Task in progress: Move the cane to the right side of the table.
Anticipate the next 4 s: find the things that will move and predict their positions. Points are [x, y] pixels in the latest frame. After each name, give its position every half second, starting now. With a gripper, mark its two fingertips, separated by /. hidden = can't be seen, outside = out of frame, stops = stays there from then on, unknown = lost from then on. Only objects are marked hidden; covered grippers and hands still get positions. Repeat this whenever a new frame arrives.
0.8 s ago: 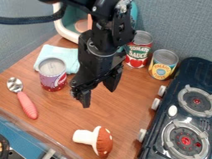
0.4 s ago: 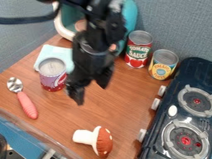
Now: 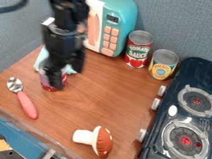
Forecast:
purple and red can: [53, 74] [53, 74] [53, 74] [53, 74] [53, 74] [64, 79] [82, 86] [102, 98] [113, 106]
black robot gripper: [60, 89]/[79, 72] [42, 77]/[58, 63] [24, 66]/[36, 53] [22, 65]/[34, 53] [30, 72]/[43, 60] [44, 81]/[57, 67] [62, 90]/[77, 75] [82, 99]/[98, 84] [93, 105]/[111, 91]

